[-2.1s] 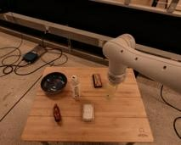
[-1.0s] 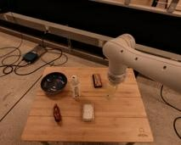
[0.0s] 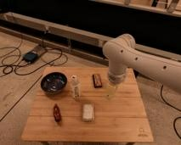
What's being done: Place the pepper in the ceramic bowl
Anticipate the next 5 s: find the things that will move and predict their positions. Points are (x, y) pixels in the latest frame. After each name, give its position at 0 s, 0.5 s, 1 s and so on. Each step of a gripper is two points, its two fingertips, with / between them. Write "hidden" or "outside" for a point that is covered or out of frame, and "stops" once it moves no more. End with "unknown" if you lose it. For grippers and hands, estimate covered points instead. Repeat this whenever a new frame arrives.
robot's right gripper: (121, 86)/(110, 102) (121, 86)/(110, 102) (121, 86)/(110, 102) (121, 86)/(110, 102) (121, 86)/(110, 102) (110, 86)/(99, 103) (88, 95)/(73, 112) (73, 99)/(57, 117) (67, 102)/(53, 121) (68, 102)/(53, 121) (63, 108)/(46, 126)

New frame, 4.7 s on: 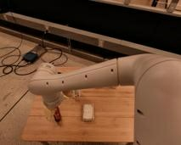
dark red pepper: (57, 113) (57, 113) (57, 113) (57, 113) (57, 113) (57, 113) (56, 113) (55, 103) (57, 95) (58, 88) (57, 84)
robot's right gripper: (67, 103)/(52, 123) (63, 109)/(45, 126) (61, 112)/(44, 128) (60, 113)/(43, 129) (61, 114)/(45, 129) (61, 116)/(49, 127) (58, 118)/(55, 121) (56, 110)/(55, 111) (56, 101)/(55, 102) (59, 96)/(58, 97) (57, 88)/(57, 89)

